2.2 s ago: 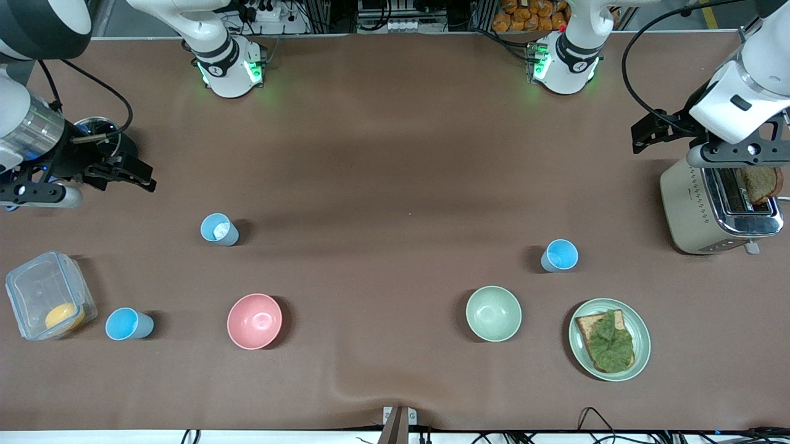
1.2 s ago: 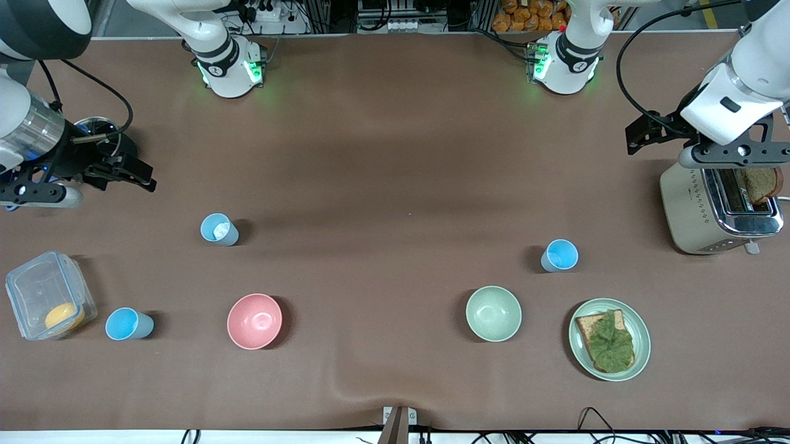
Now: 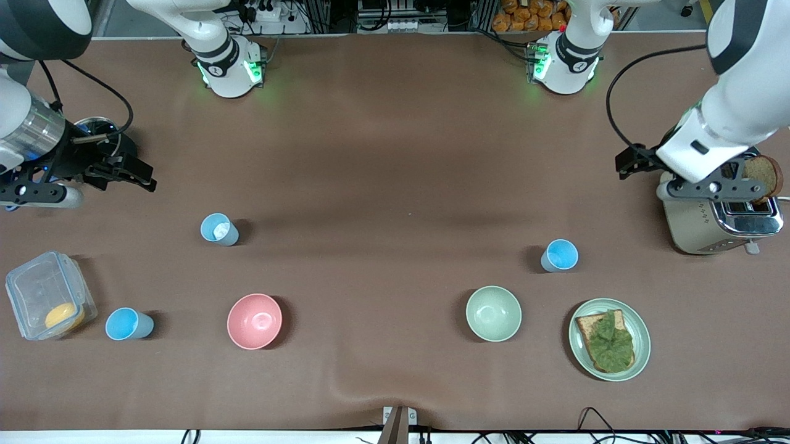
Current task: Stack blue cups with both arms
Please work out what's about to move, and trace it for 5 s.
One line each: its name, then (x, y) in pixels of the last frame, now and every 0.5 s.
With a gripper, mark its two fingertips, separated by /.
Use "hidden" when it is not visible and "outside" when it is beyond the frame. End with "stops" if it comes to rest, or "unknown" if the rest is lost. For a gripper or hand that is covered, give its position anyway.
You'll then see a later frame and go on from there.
robot's left gripper: (623, 176)/(673, 176) (612, 194)/(659, 195) (599, 204)/(643, 205) (586, 213)/(627, 214) (582, 224)/(621, 225) (574, 234)/(612, 236) (566, 246)/(603, 246) (562, 252)/(598, 253) (558, 258)/(592, 258) (555, 263)/(589, 263) (557, 265)/(579, 264)
robot's right gripper: (108, 186)/(153, 187) (118, 187)/(163, 187) (189, 215)/(230, 211) (210, 235)/(246, 233) (208, 236)/(241, 236) (218, 234)/(248, 234) (232, 234)/(240, 234) (235, 231)/(236, 231) (287, 217)/(289, 218) (355, 211)/(357, 212) (381, 219)/(382, 220)

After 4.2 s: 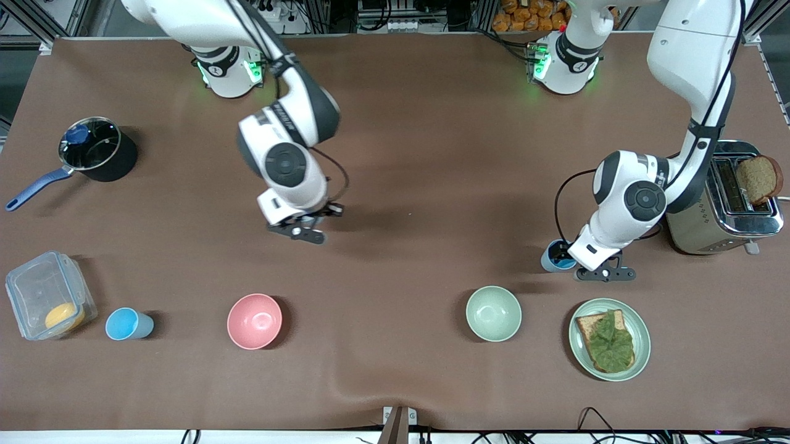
bright blue cup: (559, 255) (558, 257) (557, 258) (558, 261) (562, 265) (561, 266) (539, 257) (501, 241) (464, 226) (441, 212) (419, 201)
robot's left gripper: (557, 261)/(591, 261) (554, 264)/(585, 263) (562, 265)/(572, 265) (565, 265)/(568, 265) (568, 268)/(569, 268) (574, 271)/(575, 271) (547, 260)/(549, 259) (510, 243)/(512, 242) (469, 226)/(470, 225) (448, 212)/(449, 212) (424, 196)/(425, 195)
robot's right gripper: (317, 212)/(319, 212) (375, 219)/(376, 219) (387, 219)/(388, 219) (388, 217)/(395, 220) (367, 212)/(396, 227) (300, 235)/(336, 247) (205, 260)/(244, 262) (121, 243)/(163, 238) (116, 225)/(159, 220) (124, 210)/(167, 205) (110, 199)/(156, 194)

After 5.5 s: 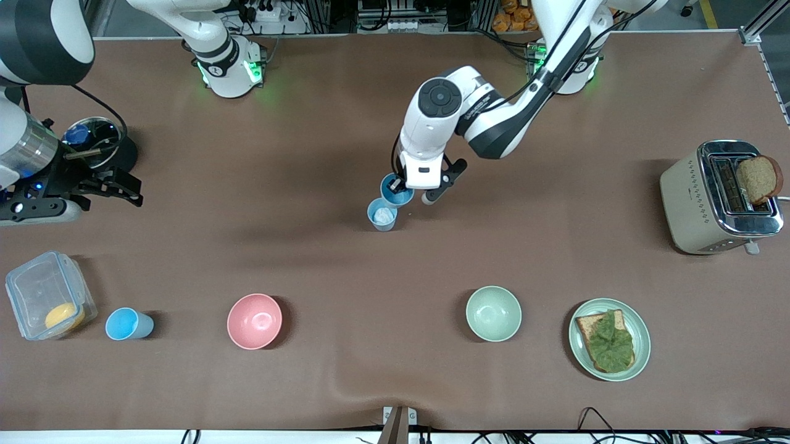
bright blue cup: (396, 190) (392, 197) (387, 204) (383, 211) stops
robot's left gripper: (402, 188)/(403, 187) (394, 203)/(395, 202) (389, 201)/(391, 199) (382, 209)/(398, 192) (381, 215)/(404, 191) (408, 237)/(432, 214) (454, 270)/(483, 250) (532, 298)/(567, 289) (546, 281)/(584, 278) (543, 251)/(581, 247) (546, 203)/(585, 197)

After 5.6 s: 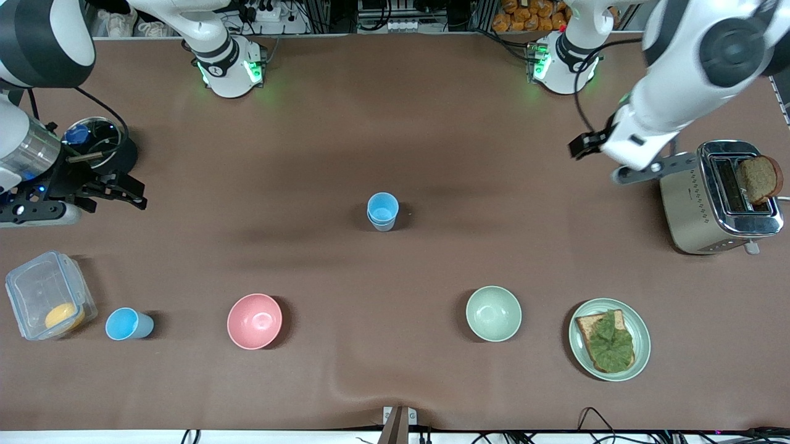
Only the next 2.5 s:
robot's left gripper: (577, 157)/(621, 147) (652, 146)/(698, 136) (671, 143)/(720, 137) (679, 161)/(733, 166) (666, 163)/(720, 170) (664, 163)/(719, 169)

